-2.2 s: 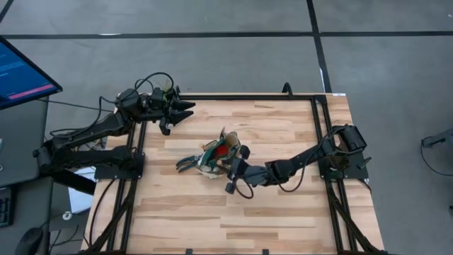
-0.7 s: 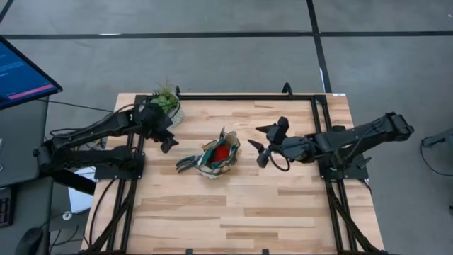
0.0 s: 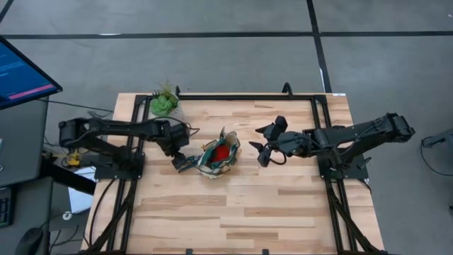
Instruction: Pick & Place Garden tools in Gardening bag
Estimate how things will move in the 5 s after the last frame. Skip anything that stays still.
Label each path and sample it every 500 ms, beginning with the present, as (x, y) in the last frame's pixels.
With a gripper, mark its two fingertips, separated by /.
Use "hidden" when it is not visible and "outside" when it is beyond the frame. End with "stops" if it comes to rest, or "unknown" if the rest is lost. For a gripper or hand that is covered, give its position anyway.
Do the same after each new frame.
teal pruning shears: (190, 162) (190, 162) (189, 156) (188, 145) (189, 141) (191, 137) (193, 139) (199, 140) (200, 142) (200, 147) (199, 152)
robot's left gripper: (179, 156)/(183, 163) (179, 157)/(182, 164) (180, 160)/(180, 160) (177, 152)/(177, 152) (178, 144)/(178, 144) (185, 143)/(185, 143) (190, 149)/(190, 149) (196, 149)/(196, 149) (198, 150)/(198, 150) (196, 156)/(196, 156) (193, 162)/(193, 162)
robot's right gripper: (249, 142)/(254, 131) (249, 145)/(255, 134) (249, 146)/(255, 135) (245, 143)/(250, 130) (229, 131)/(232, 116) (209, 137)/(206, 122) (208, 145)/(204, 132) (207, 146)/(203, 133) (208, 147)/(204, 134) (211, 151)/(206, 140) (213, 156)/(207, 143)

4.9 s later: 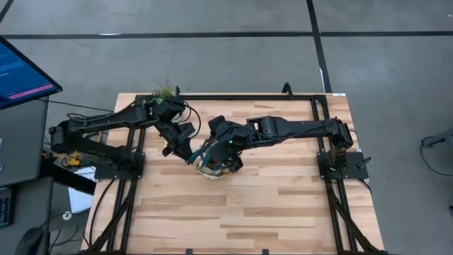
teal pruning shears: (199, 152) (199, 156) (200, 158) (201, 159) (201, 161) (199, 163) (197, 166) (195, 169) (196, 168) (198, 165) (201, 156)
robot's left gripper: (194, 161)/(194, 161) (191, 166)/(191, 166) (193, 167)/(193, 167) (193, 167)/(193, 167) (194, 167)/(194, 167) (189, 173)/(189, 173) (188, 176)/(188, 176) (186, 177)/(186, 177) (187, 177)/(187, 177) (189, 173)/(189, 173) (194, 167)/(195, 166)
robot's right gripper: (212, 154)/(207, 141) (211, 163)/(205, 150) (210, 163)/(204, 150) (209, 158)/(203, 143) (203, 166)/(197, 152) (210, 164)/(204, 150) (220, 165)/(214, 153) (215, 162)/(210, 152) (211, 163)/(207, 155) (212, 160)/(212, 160) (217, 151)/(217, 151)

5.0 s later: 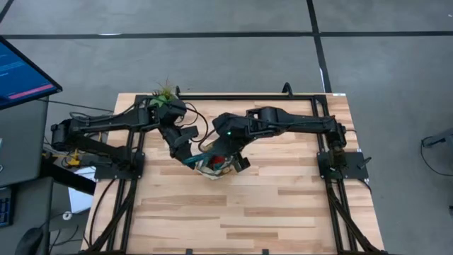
teal pruning shears: (201, 157) (203, 152) (205, 148) (200, 125) (193, 106) (190, 100) (191, 100) (193, 101) (195, 103) (181, 141) (178, 165)
robot's left gripper: (193, 168)/(194, 167) (195, 158)/(196, 156) (190, 151)/(189, 148) (189, 114)/(183, 120) (175, 92)/(171, 103) (180, 95)/(174, 105) (184, 95)/(180, 105) (188, 94)/(186, 99) (188, 97)/(188, 98) (175, 134)/(173, 135) (176, 173)/(175, 174)
robot's right gripper: (217, 151)/(217, 151) (217, 154)/(217, 154) (220, 155)/(220, 155) (214, 127)/(214, 127) (207, 109)/(207, 109) (202, 109)/(202, 109) (202, 110)/(202, 110) (204, 108)/(204, 108) (211, 112)/(210, 105) (254, 118)/(252, 101) (266, 119)/(265, 101)

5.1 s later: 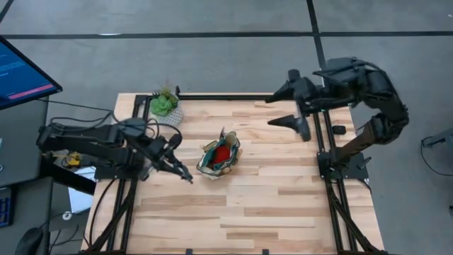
teal pruning shears: (178, 169) (185, 166) (191, 164) (196, 157) (198, 154) (196, 155) (196, 158) (199, 157) (205, 148) (210, 146) (214, 142)
floral gardening bag: (219, 157) (219, 156) (219, 156) (223, 152) (224, 149) (224, 149) (223, 149) (225, 148) (229, 143) (234, 140) (237, 137)
robot's left gripper: (181, 172)/(180, 174) (189, 172)/(188, 173) (195, 168)/(194, 169) (202, 161)/(201, 162) (202, 157)/(202, 158) (201, 160)/(200, 161) (200, 164)/(200, 165) (204, 162)/(203, 163) (207, 154)/(206, 155) (213, 146)/(212, 148) (219, 143)/(218, 144)
robot's right gripper: (268, 121)/(266, 101) (329, 93)/(327, 72) (335, 100)/(333, 80) (341, 96)/(340, 79) (340, 94)/(340, 78) (338, 93)/(338, 78) (337, 92)/(337, 78) (336, 92)/(336, 79) (334, 96)/(334, 83) (331, 98)/(331, 86) (331, 99)/(330, 87)

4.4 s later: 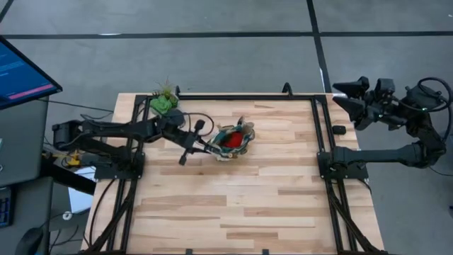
teal pruning shears: (209, 147) (213, 143) (212, 144) (210, 147) (212, 147) (212, 146) (210, 153) (209, 161) (209, 157) (208, 154) (205, 163)
floral gardening bag: (233, 140) (236, 138) (237, 138) (234, 140) (236, 137) (237, 135) (233, 142) (229, 147) (230, 142) (229, 141) (223, 149)
robot's left gripper: (212, 151)/(212, 152) (217, 143)/(217, 144) (216, 148)/(215, 149) (216, 150)/(216, 152) (218, 153)/(217, 155) (217, 150)/(216, 151) (215, 158)/(214, 159) (214, 170)/(213, 172) (215, 162)/(214, 163) (213, 155)/(212, 156) (211, 170)/(210, 171)
robot's right gripper: (333, 97)/(332, 84) (330, 99)/(331, 86) (326, 104)/(326, 93) (317, 109)/(316, 98) stops

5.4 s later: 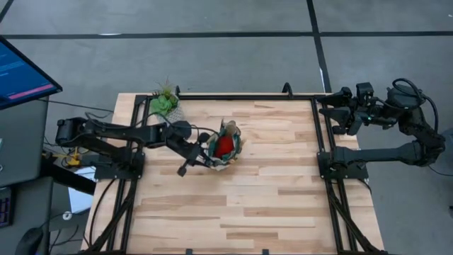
teal pruning shears: (207, 161) (207, 152) (206, 152) (206, 152) (207, 156) (207, 158) (206, 158) (206, 157) (209, 152) stops
robot's left gripper: (212, 165)/(211, 166) (212, 157)/(212, 158) (215, 153)/(214, 154) (210, 155)/(209, 156) (212, 164)/(211, 165) (213, 157)/(212, 159) (210, 158)/(210, 160) (211, 161)/(210, 162) (213, 158)/(213, 159) (213, 148)/(212, 149) (212, 153)/(211, 154)

